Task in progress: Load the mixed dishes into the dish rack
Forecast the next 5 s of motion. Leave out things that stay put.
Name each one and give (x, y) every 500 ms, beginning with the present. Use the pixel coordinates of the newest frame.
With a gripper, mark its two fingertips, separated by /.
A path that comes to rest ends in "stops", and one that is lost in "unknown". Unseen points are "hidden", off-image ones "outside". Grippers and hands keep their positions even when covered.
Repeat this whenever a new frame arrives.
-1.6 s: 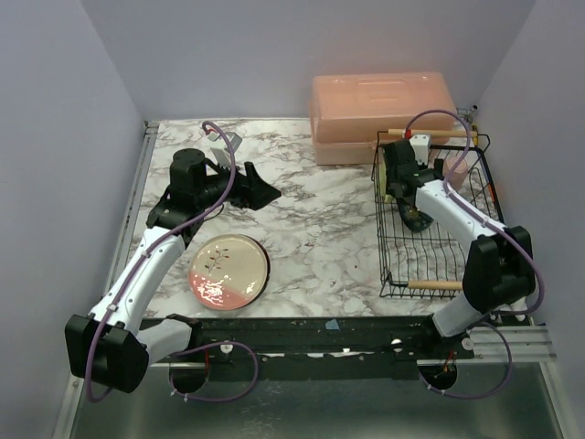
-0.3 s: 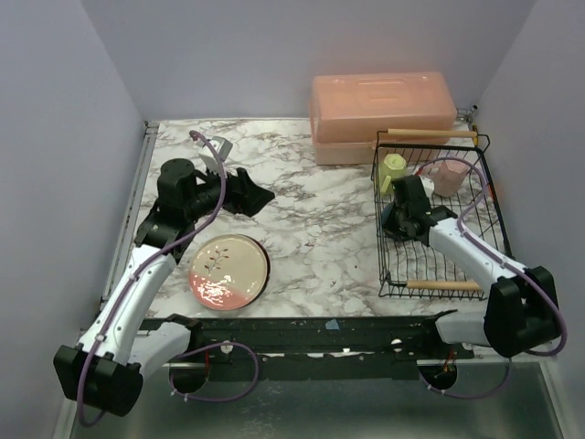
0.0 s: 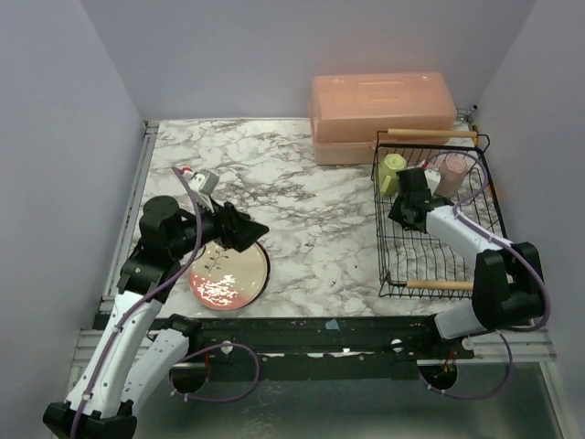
pink and cream plate: (229, 272) (229, 272) (229, 272) (229, 272) (231, 272) (234, 271) (238, 268) (238, 267) (238, 266) (234, 262) (254, 235)
robot's left gripper: (249, 217)/(268, 225) (252, 266)/(271, 268) (263, 279)/(272, 281) (260, 285)/(265, 287) (264, 284)/(264, 284) (266, 279)/(266, 279) (266, 278)/(266, 278) (266, 277)/(267, 277) (263, 276)/(268, 278) (249, 262)/(265, 267) (234, 246)/(254, 254)
robot's right gripper: (396, 215)/(406, 219) (378, 183)/(406, 192) (329, 200)/(355, 203) (322, 202)/(346, 206) (303, 213)/(324, 219) (266, 236)/(284, 243) (253, 251)/(266, 261) (250, 264)/(255, 268) (251, 267)/(253, 269) (251, 266)/(253, 268) (261, 234)/(263, 236)

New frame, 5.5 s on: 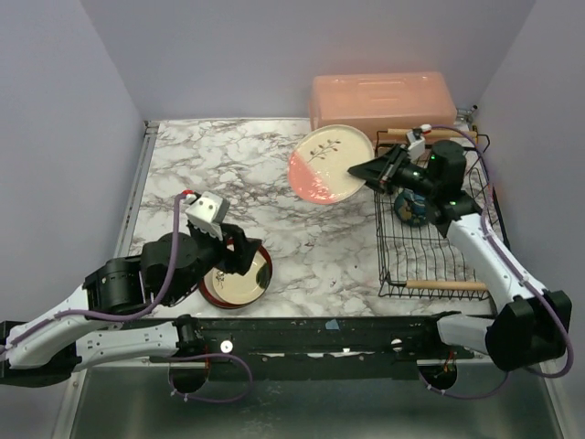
pink and cream plate: (331, 165) (394, 155) (442, 165) (458, 202) (465, 224) (464, 230) (470, 237) (466, 241) (465, 243) (470, 246) (475, 248)
robot's left gripper: (236, 228)/(260, 239) (251, 189)/(277, 202) (274, 192)/(296, 207) (272, 194)/(294, 211) (279, 202)/(300, 220) (282, 205)/(303, 226) (280, 205)/(302, 226) (282, 205)/(304, 226) stops
robot's right gripper: (351, 171)/(352, 174) (409, 162)/(410, 165) (448, 169)/(450, 173) (465, 206)/(469, 210) (475, 224)/(480, 226) (475, 223)/(480, 223) (477, 228)/(482, 227) (468, 231)/(473, 230) (465, 239)/(471, 238) (479, 233)/(506, 228) (494, 225)/(522, 221)

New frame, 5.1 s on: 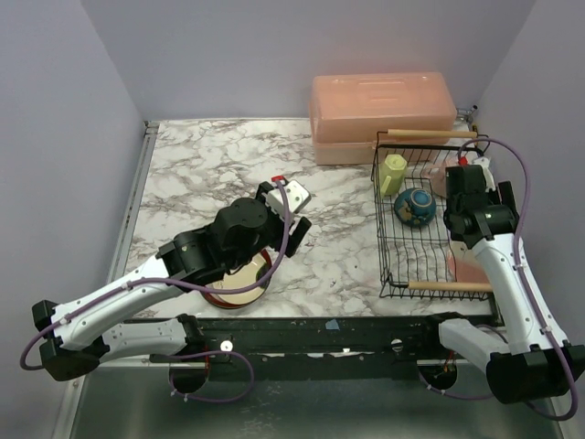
small cream plate with dark patch: (240, 276) (240, 276) (240, 276) (240, 276) (241, 276) (243, 274) (245, 267) (247, 260) (255, 250) (268, 237) (281, 230)
robot's left gripper: (285, 206)/(307, 226) (279, 197)/(303, 214) (265, 217)/(290, 224) (210, 267)/(235, 254) (207, 282)/(227, 264) (214, 279)/(225, 268) (219, 275)/(221, 274) (224, 268)/(224, 267) (229, 260)/(229, 260) (241, 240)/(242, 240) (255, 231)/(255, 231)
robot's right gripper: (492, 224)/(520, 220) (448, 167)/(487, 178) (379, 150)/(396, 157) (356, 172)/(366, 171) (359, 175)/(367, 171) (354, 176)/(362, 173) (349, 179)/(357, 177) (345, 181)/(354, 179) (343, 183)/(351, 181) (319, 204)/(331, 203) (294, 226)/(300, 225)

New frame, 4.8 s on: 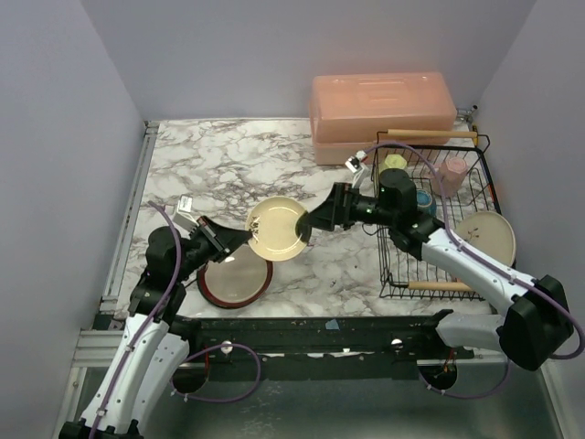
small cream plate with dark patch: (278, 229) (284, 232) (287, 232) (302, 216) (362, 184) (431, 167) hidden (453, 249) (453, 251) (454, 251) (456, 247)
robot's left gripper: (250, 231)/(250, 231) (256, 232)/(256, 232) (261, 225)/(265, 223) (235, 210)/(254, 209) (192, 205)/(220, 205) (199, 215)/(227, 218) (204, 215)/(233, 222) (210, 218)/(240, 228) stops
robot's right gripper: (301, 221)/(313, 218) (295, 225)/(297, 225) (300, 228)/(300, 228) (315, 210)/(315, 210) (366, 178)/(367, 178) (459, 168)/(460, 168) (455, 213)/(455, 212) (461, 241)/(461, 240) (458, 238)/(459, 238) (455, 238)/(468, 232) (480, 226)/(486, 223)

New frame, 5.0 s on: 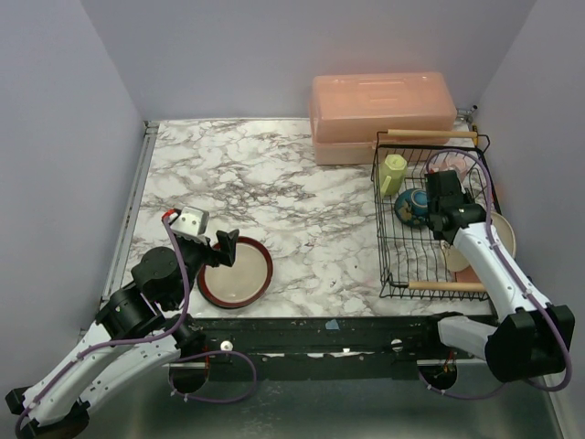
small cream plate with dark patch: (456, 247) (458, 246) (459, 246) (461, 245) (461, 245) (461, 247) (462, 251) (462, 256) stops
robot's left gripper: (205, 219)/(237, 229) (202, 217)/(235, 226) (202, 217)/(235, 226) (203, 218)/(236, 227) (208, 220)/(240, 230) (208, 220)/(240, 230) (208, 220)/(241, 231) (209, 220)/(241, 231) (210, 220)/(243, 231) (213, 219)/(245, 228) (220, 232)/(251, 235)
robot's right gripper: (480, 226)/(486, 223) (467, 225)/(497, 216) (446, 224)/(482, 217) (440, 223)/(473, 218) (445, 218)/(477, 216) (442, 216)/(473, 212) (451, 220)/(474, 218) (441, 230)/(458, 227) (437, 219)/(466, 217) (426, 171)/(460, 180) (383, 174)/(406, 178)

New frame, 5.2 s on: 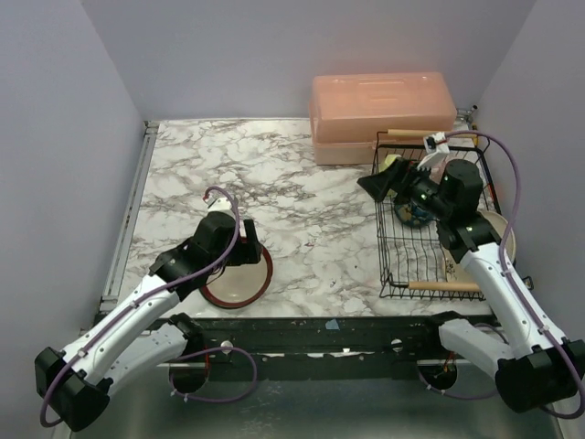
robot's left gripper: (236, 248)/(261, 247) (263, 272)/(277, 275) (260, 280)/(272, 285) (267, 283)/(269, 284) (268, 277)/(268, 277) (257, 275)/(257, 275) (254, 275)/(254, 275) (253, 274)/(254, 274) (254, 274)/(254, 274) (254, 275)/(255, 275) (255, 269)/(262, 271)
robot's right gripper: (360, 179)/(382, 178) (333, 188)/(353, 188) (339, 181)/(363, 182) (337, 183)/(361, 185) (340, 172)/(366, 177) (305, 178)/(331, 186) (255, 217)/(281, 226) (241, 242)/(262, 250) (235, 257)/(253, 263) (241, 266)/(248, 268) (247, 270)/(252, 271)

